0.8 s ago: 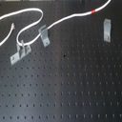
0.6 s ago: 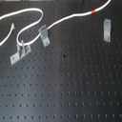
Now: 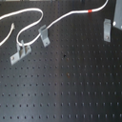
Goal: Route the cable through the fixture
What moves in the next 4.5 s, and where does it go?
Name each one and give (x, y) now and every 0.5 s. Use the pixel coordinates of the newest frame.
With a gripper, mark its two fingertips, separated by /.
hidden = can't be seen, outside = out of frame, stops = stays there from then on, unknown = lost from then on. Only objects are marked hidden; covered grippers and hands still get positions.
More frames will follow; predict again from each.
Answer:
white cable with red band: (48, 28) (48, 27) (48, 26) (48, 25) (48, 24) (48, 24) (48, 23) (48, 23) (48, 22) (48, 22)
robot gripper: outside (116, 6)/(118, 4) (113, 9)/(115, 7) (110, 12)/(112, 10) (107, 14)/(109, 12) (104, 16)/(106, 13) (102, 16)/(104, 14) (100, 17)/(102, 15) (93, 18)/(95, 16) (92, 20)/(94, 18)

